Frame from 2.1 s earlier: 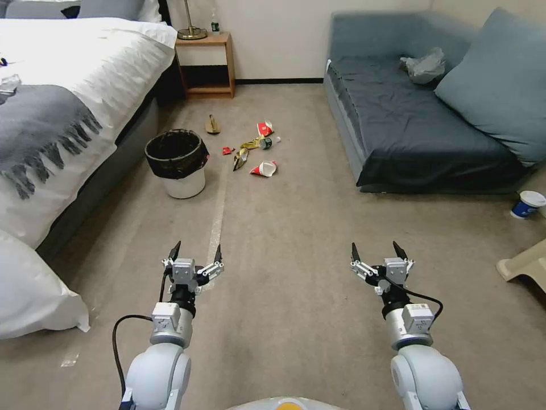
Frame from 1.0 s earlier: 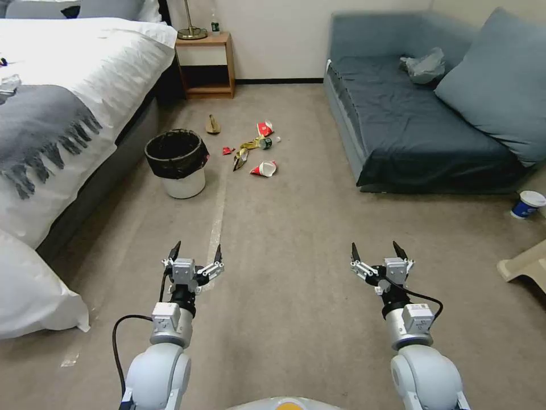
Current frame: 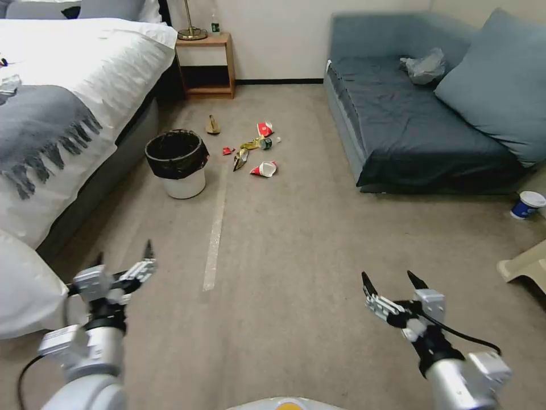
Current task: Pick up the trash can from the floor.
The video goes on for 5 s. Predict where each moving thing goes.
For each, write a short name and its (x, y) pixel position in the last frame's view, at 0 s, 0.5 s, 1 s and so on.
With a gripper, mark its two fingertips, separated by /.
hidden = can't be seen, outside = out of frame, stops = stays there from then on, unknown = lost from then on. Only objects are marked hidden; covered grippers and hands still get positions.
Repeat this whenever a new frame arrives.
white trash can with black liner: (177, 163) (177, 163) (177, 163) (179, 163) (202, 159) (229, 155) (251, 153) (264, 152) (264, 152) (264, 155) (264, 161)
robot's left gripper: (101, 253)/(148, 239) (89, 245)/(137, 230) (82, 248)/(130, 232) (83, 246)/(131, 231) (86, 245)/(133, 230) (87, 244)/(135, 230) (91, 241)/(138, 227) (93, 239)/(140, 225) stops
robot's right gripper: (409, 268)/(364, 270) (419, 267)/(374, 267) (419, 267)/(374, 267) (418, 268)/(373, 269) (420, 268)/(375, 269) (421, 267)/(377, 268) stops

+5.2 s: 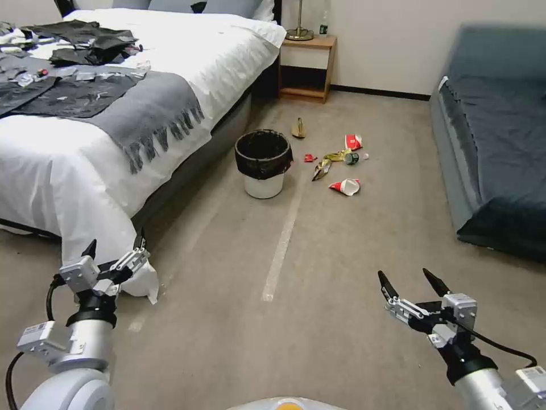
white trash can with black liner: (264, 163) (264, 173) (264, 182) (263, 197) (262, 214) (261, 233) (260, 255) (258, 277) stops
robot's left gripper: (96, 240)/(142, 227) (96, 240)/(142, 226) (96, 236)/(142, 223) (97, 232)/(143, 220) (97, 231)/(143, 219) (99, 233)/(144, 220) (102, 234)/(147, 222) (104, 235)/(149, 223) (119, 228)/(159, 214) (161, 233)/(190, 215) (197, 257)/(227, 245)
robot's right gripper: (425, 266)/(381, 269) (423, 266)/(379, 269) (422, 266)/(378, 269) (420, 266)/(376, 271) (420, 267)/(376, 273) (421, 267)/(377, 272) (425, 267)/(381, 272) (427, 267)/(383, 271) (423, 269)/(380, 274) (422, 272)/(379, 277) (430, 279)/(387, 282)

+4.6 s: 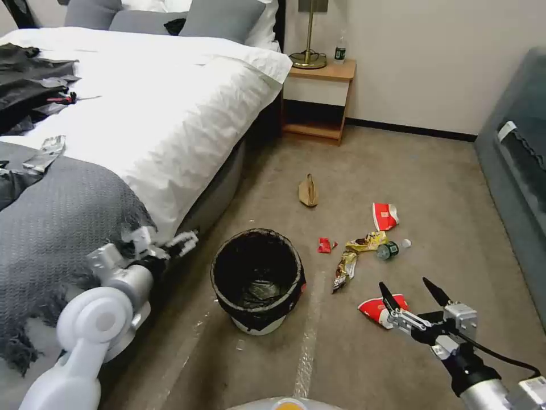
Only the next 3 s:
white trash can with black liner: (258, 281) (258, 281) (258, 281) (258, 281) (262, 279) (265, 267) (258, 254)
robot's left gripper: (167, 239)/(196, 222) (199, 256)/(229, 245) (209, 260)/(237, 249) (217, 254)/(237, 246) (227, 258)/(231, 257) (230, 257)/(231, 257) (222, 244)/(223, 244)
robot's right gripper: (423, 273)/(380, 278) (431, 279)/(388, 283) (437, 282)/(394, 284) (444, 284)/(401, 284) stops

